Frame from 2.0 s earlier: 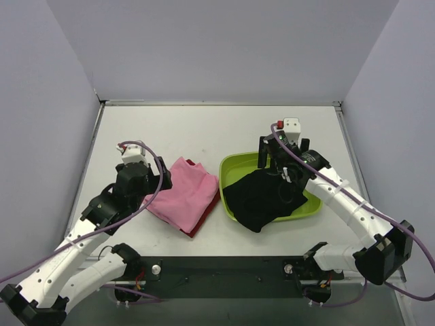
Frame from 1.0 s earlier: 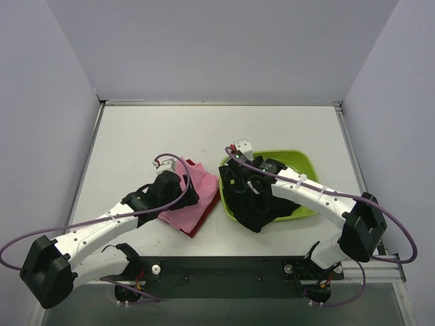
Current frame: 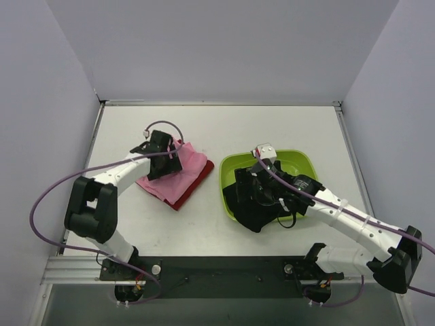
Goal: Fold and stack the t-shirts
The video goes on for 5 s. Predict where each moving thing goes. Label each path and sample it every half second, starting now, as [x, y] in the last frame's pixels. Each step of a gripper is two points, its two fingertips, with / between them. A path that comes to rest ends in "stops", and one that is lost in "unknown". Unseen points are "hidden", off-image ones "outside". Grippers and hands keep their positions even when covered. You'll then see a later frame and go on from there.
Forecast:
folded pink t-shirt: [173, 173] [165, 165] [165, 165] [165, 162] [165, 162] [165, 153] [159, 137] [156, 133] [154, 133] [152, 133] [148, 132]
folded dark red t-shirt: [177, 177] [169, 170] [169, 170] [169, 170] [169, 169] [170, 160] [163, 144] [159, 141] [158, 141] [156, 141] [151, 141]
left gripper: [150, 179]/[180, 170] [141, 156]/[170, 158] [161, 138]/[193, 137] [174, 204]/[202, 196] [170, 209]/[199, 196] [159, 199]/[185, 183] [140, 181]/[162, 162] [130, 172]/[153, 153] [190, 142]/[219, 134] [190, 146]/[217, 143] [173, 145]/[196, 142]
right gripper: [239, 201]/[268, 200] [243, 206]/[273, 204] [244, 208]/[274, 205] [247, 210]/[277, 207] [248, 212]/[278, 209] stops

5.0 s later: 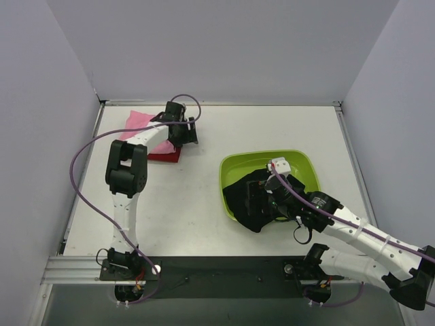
folded pink t-shirt: [149, 132] [131, 131] [124, 130] stops
folded dark red t-shirt: [152, 141] [134, 139] [127, 140] stops
black t-shirt: [264, 198] [264, 198] [264, 198] [263, 197] [253, 186] [197, 168] [181, 218] [183, 218] stops
lime green plastic tub: [270, 186] [270, 186] [270, 186] [270, 186] [267, 184] [267, 184] [267, 184] [267, 184] [268, 184] [285, 187] [303, 190]
left gripper: [174, 145]/[197, 142] [156, 144]/[179, 139] [151, 150]/[178, 143] [166, 163]/[195, 153] [162, 179]/[186, 166] [152, 185]/[174, 172] [147, 189]/[168, 177] [151, 190]/[172, 179] [155, 192]/[176, 181] stops
right gripper: [247, 214]/[277, 211] [245, 214]/[275, 211] [252, 198]/[279, 196] [256, 198]/[263, 198] [236, 165]/[240, 165] [205, 148]/[209, 150] [177, 199]/[183, 201] [197, 211]/[208, 209] [217, 220]/[233, 215] [234, 196]/[244, 194] [251, 173]/[256, 172]

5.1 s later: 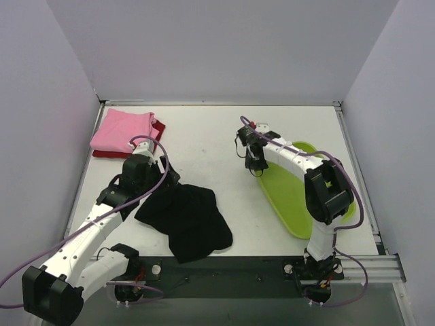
lime green plastic tub: [305, 190] [318, 163] [337, 154] [337, 153] [337, 153] [337, 153] [336, 153] [335, 152] [334, 152] [332, 143] [330, 130]
left gripper: [158, 191]/[179, 179] [158, 191]/[180, 180] [159, 192]/[180, 181] [159, 192]/[181, 181] [159, 192]/[181, 180] [161, 195]/[183, 183] [162, 198]/[184, 186] [162, 198]/[184, 186] stops
right gripper: [254, 169]/[258, 169] [275, 134]/[280, 134] [297, 124]/[302, 126] [285, 114]/[306, 124] [283, 128]/[307, 135] [287, 152]/[310, 157] [290, 159]/[308, 163] [292, 160]/[304, 163] [294, 162]/[300, 163] [295, 156]/[300, 156] [297, 146]/[301, 146]

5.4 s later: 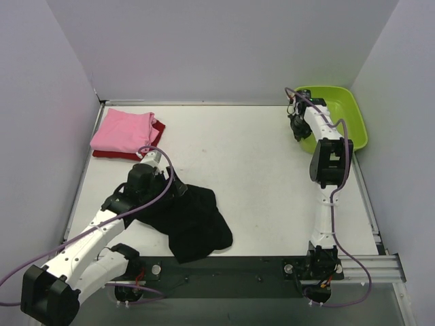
black t-shirt: [186, 218] [186, 218] [186, 218] [186, 218] [185, 218] [193, 206] [220, 182] [236, 187] [237, 191] [233, 195] [228, 199]
left gripper: [164, 200]/[186, 190] [164, 201]/[186, 191] [155, 200]/[176, 191] [132, 194]/[155, 184] [125, 197]/[148, 185] [128, 197]/[151, 185] [132, 197]/[154, 184] [134, 195]/[156, 182] [136, 195]/[159, 182] [138, 196]/[162, 182] [140, 196]/[165, 182]
right gripper: [298, 139]/[302, 138] [289, 140]/[308, 135] [243, 148]/[272, 149] [197, 208]/[217, 223] [189, 222]/[204, 233] [213, 200]/[217, 203] [263, 152]/[268, 154] [262, 157]/[266, 159] [262, 163]/[277, 163] [262, 168]/[293, 167] [262, 173]/[308, 171]

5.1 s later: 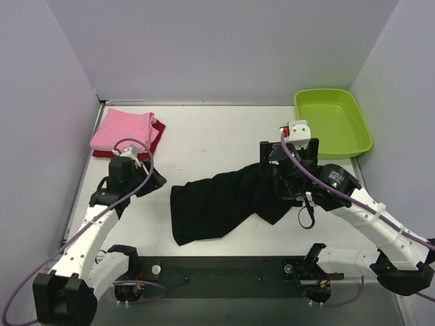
black t-shirt: [228, 200] [228, 200] [228, 200] [228, 200] [228, 200] [228, 200] [228, 200] [228, 200] [226, 200] [207, 176] [234, 163]
left gripper: [141, 196]/[166, 182] [154, 193]/[174, 183] [167, 189]/[179, 182] [175, 186]/[182, 181] [157, 190]/[182, 180] [162, 197]/[182, 188] [173, 192]/[182, 187] [175, 189]/[179, 186] [169, 187]/[173, 184] [154, 163]/[157, 160] [112, 140]/[114, 137]
right gripper: [262, 174]/[311, 171] [260, 181]/[307, 178] [262, 188]/[308, 185] [264, 192]/[308, 188] [260, 192]/[301, 188] [260, 194]/[303, 190] [264, 194]/[305, 190] [263, 187]/[291, 185] [259, 174]/[263, 174] [260, 146]/[264, 147] [329, 141]/[332, 144]

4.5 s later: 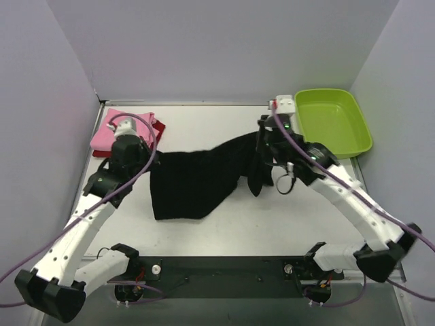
black t-shirt: [207, 175] [234, 163] [228, 176] [224, 179] [225, 191] [228, 191] stops
left gripper: [154, 163]/[157, 160] [112, 140]/[113, 137] [107, 139]/[108, 136] [88, 137]/[89, 133] [101, 144]/[102, 141] [145, 156]/[148, 153] [143, 172]/[163, 161] [147, 206]/[167, 194] [151, 231]/[177, 220] [144, 244]/[175, 228] [152, 241]/[165, 234]
right gripper: [260, 146]/[264, 147] [330, 141]/[333, 144] [334, 145]/[336, 148] [343, 147]/[344, 151] [330, 150]/[332, 153] [282, 141]/[286, 142] [268, 154]/[307, 159] [274, 189]/[314, 194] [270, 206]/[306, 210] [267, 213]/[300, 217] [269, 210]/[301, 217]

